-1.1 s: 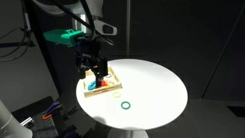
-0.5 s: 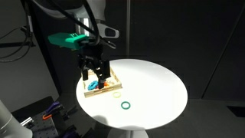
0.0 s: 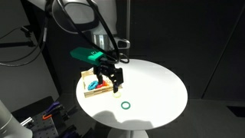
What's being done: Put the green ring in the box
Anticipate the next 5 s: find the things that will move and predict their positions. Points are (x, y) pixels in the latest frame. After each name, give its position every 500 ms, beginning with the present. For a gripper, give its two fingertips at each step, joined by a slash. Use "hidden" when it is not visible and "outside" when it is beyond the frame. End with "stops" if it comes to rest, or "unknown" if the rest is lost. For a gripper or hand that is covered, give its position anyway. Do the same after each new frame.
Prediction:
gripper: (114, 93)/(101, 85) (130, 97)/(117, 90) (136, 100)/(125, 93) (135, 103)/(125, 97) (135, 104)/(126, 97) (132, 103)/(123, 97) (131, 105)/(122, 99) (130, 108)/(121, 101) (131, 109)/(123, 102) (129, 109)/(123, 103) (130, 108)/(124, 102)

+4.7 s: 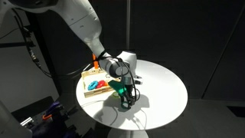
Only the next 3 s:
green ring: (126, 105) (128, 99) (127, 84) (119, 74) (112, 82) stops
gripper: (129, 109)/(123, 103) (132, 103)/(126, 98) (131, 86)/(124, 83) (122, 74)/(115, 73) (119, 72)/(110, 70) (116, 72)/(107, 71) (114, 72)/(104, 70)

